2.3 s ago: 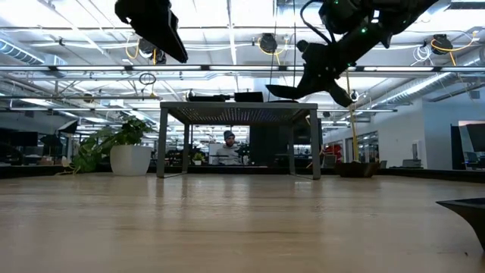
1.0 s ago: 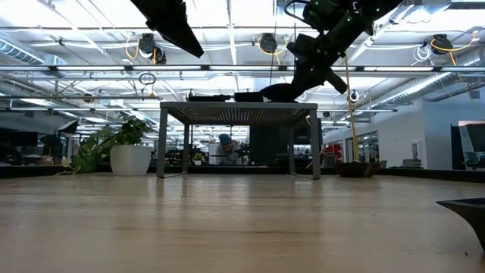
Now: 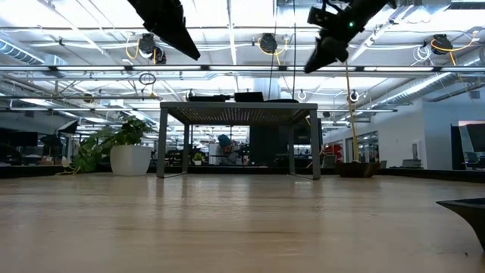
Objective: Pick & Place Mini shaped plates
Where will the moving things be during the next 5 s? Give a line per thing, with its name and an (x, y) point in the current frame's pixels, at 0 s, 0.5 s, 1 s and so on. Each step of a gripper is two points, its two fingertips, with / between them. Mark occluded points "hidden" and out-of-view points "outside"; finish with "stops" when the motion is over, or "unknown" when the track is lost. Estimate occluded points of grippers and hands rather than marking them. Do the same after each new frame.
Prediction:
black angular mini bowl: (356, 169) (356, 169) (356, 169) (356, 169) (358, 168) (364, 161) (375, 137) (334, 128) (297, 143) (288, 166) (292, 177)
robot's left gripper: (201, 59)/(200, 57) (199, 60)/(199, 59) (199, 60)/(199, 59) (201, 58)/(201, 57) (201, 58)/(201, 57) (201, 58)/(201, 56) (200, 59)/(202, 55) (200, 59)/(202, 55) (200, 59)/(203, 52) (199, 59)/(201, 49) (216, 66)/(220, 49)
robot's right gripper: (304, 76)/(304, 74) (336, 111)/(340, 110) (339, 146)/(349, 146) (336, 163)/(347, 161) (342, 174)/(349, 172) (350, 161)/(350, 161) (367, 133)/(367, 133) (331, 113)/(331, 113) (281, 135)/(281, 135) (272, 121)/(272, 131) (323, 49)/(316, 64)

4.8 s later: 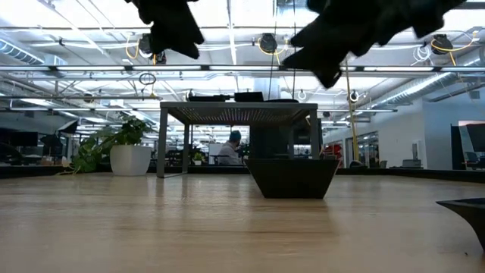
black angular mini bowl: (292, 177) (292, 177) (292, 177) (251, 177) (294, 135) (284, 53) (242, 62) (214, 86) (211, 99) stops
robot's left gripper: (200, 59)/(202, 45) (249, 107)/(263, 89) (241, 160)/(261, 146) (238, 188)/(259, 175) (274, 159)/(275, 158) (287, 58)/(288, 57) (227, 52)/(227, 52) (203, 82)/(203, 82) (199, 84)/(204, 81) (229, 46)/(235, 36) (246, 23)/(251, 9)
robot's right gripper: (285, 61)/(281, 78) (389, 57)/(377, 70) (420, 64)/(405, 75) (420, 66)/(404, 77) (419, 66)/(404, 77) (420, 66)/(403, 76) (397, 64)/(384, 71) (374, 72)/(367, 75) (375, 73)/(368, 76) outside/(467, 98) outside

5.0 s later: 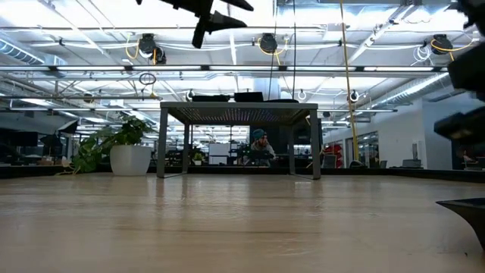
black angular mini bowl: hidden hidden (407, 152) (265, 133) (240, 166) (235, 173) (235, 173) (235, 173) (240, 143) (251, 68) (242, 27)
robot's left gripper: (246, 23)/(251, 9) (251, 12)/outside outside outside outside (237, 27)/(241, 8) (233, 103)/(228, 97) (232, 159)/(227, 163) (226, 182)/(222, 188) (251, 128)/(251, 128) (243, 29)/(243, 29)
robot's right gripper: outside outside (388, 161)/(388, 161) (259, 152)/(259, 152) (245, 166)/(245, 167) (269, 121)/(271, 126) (347, 61)/(345, 68) (370, 70)/(367, 77) (370, 91)/(367, 96) (367, 88)/(364, 94) (348, 76)/(348, 81)

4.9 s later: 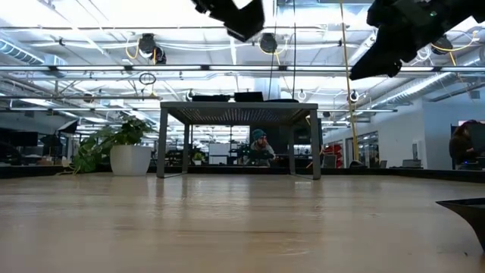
black angular mini bowl: (246, 20) (228, 55) (214, 84) (211, 91) (211, 98) stops
robot's left gripper: (251, 26)/(251, 26) (222, 75)/(222, 75) (210, 91)/(210, 91) (209, 92)/(209, 92) (211, 90)/(211, 91) (222, 70)/(223, 73) (246, 35)/(250, 34) (254, 9)/(259, 2) outside stops
robot's right gripper: (351, 78)/(351, 84) (339, 63)/(340, 68) (339, 65)/(340, 70) (339, 65)/(340, 70) (339, 65)/(340, 70) (408, 64)/(401, 79) outside outside outside outside outside

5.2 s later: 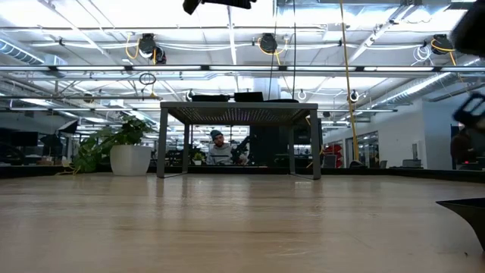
black leaf-shaped mini plate: hidden (336, 65) (306, 51) (296, 64) (289, 81) (284, 92) (281, 96) (281, 97) stops
robot's left gripper: (252, 3)/outside outside (218, 7)/(221, 5) (210, 21)/(214, 20) (207, 24)/(211, 23) (205, 26)/(209, 25) (204, 30)/(208, 29) (211, 28)/(215, 26) stops
robot's right gripper: outside (344, 81)/(344, 81) (310, 53)/(310, 53) (298, 74)/(298, 74) (290, 87)/(290, 87) (288, 87)/(289, 87) (293, 69)/(293, 73) (289, 99)/(289, 97) (287, 97)/(286, 94) (293, 100)/(291, 95) (290, 101)/(289, 97)

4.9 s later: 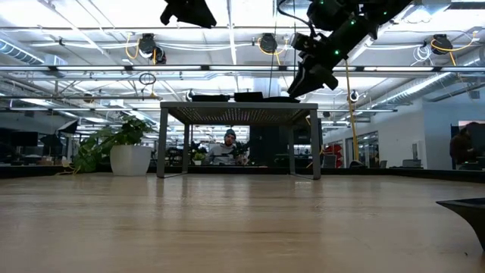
black pointed mini dish: (482, 221) (482, 221) (482, 221) (482, 221) (482, 221) (482, 221) (482, 221) (478, 215) (352, 32) (314, 48) (276, 65)
robot's left gripper: (212, 26)/(216, 24) (212, 26)/(216, 24) (212, 26)/(216, 24) (214, 26)/(217, 23) (209, 33)/(212, 29) (201, 25)/(204, 18) outside outside outside outside outside
robot's right gripper: (291, 101)/(290, 97) (285, 108)/(284, 105) (284, 105)/(284, 104) (311, 94)/(311, 97) (363, 77)/(353, 90) (430, 100)/(400, 126) outside/(451, 228) outside (369, 74)/(368, 74) (282, 50)/(282, 51) (266, 74)/(266, 75)

